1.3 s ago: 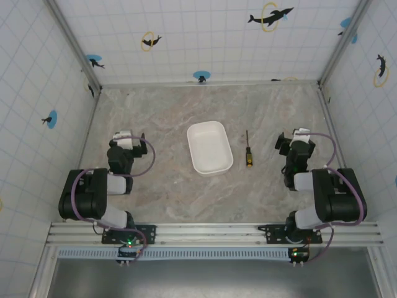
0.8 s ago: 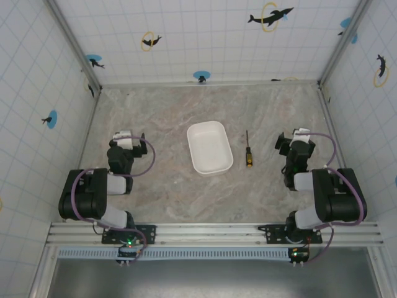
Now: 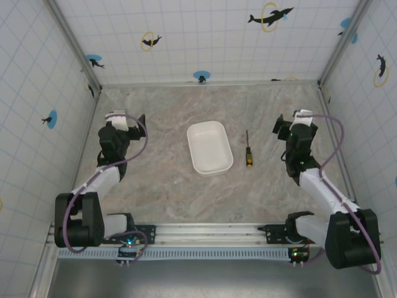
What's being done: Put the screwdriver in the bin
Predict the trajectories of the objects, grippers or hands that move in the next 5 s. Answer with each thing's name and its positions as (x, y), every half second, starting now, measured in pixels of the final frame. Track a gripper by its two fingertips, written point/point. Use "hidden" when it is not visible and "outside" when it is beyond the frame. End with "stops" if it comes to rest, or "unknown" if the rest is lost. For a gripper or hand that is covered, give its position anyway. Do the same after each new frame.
black and yellow screwdriver: (248, 150) (248, 150) (248, 150) (248, 150) (248, 150) (253, 129) (227, 113) (214, 133) (211, 147) (210, 153) (210, 154)
robot's left gripper: (123, 116)/(144, 116) (149, 134)/(167, 133) (152, 147)/(169, 145) (157, 150)/(173, 148) stops
robot's right gripper: (281, 116)/(306, 121) (256, 136)/(278, 139) (244, 153)/(263, 155) (242, 155)/(256, 155) (246, 158)/(251, 158) (249, 150)/(254, 150) (222, 119)/(227, 118) (211, 148)/(216, 148) (209, 158)/(214, 158) (209, 162)/(214, 162) (208, 164)/(216, 163)

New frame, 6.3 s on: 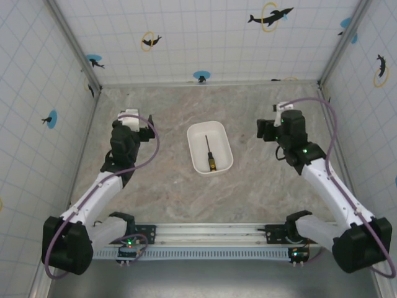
robot's left gripper: (126, 116)/(150, 117) (119, 130)/(141, 130) (120, 134)/(142, 133) (122, 136)/(144, 135) (120, 136)/(142, 135) stops
robot's right gripper: (258, 121)/(279, 121) (289, 124)/(311, 129) (295, 126)/(316, 132) (291, 133)/(311, 138) (283, 134)/(303, 138) stops

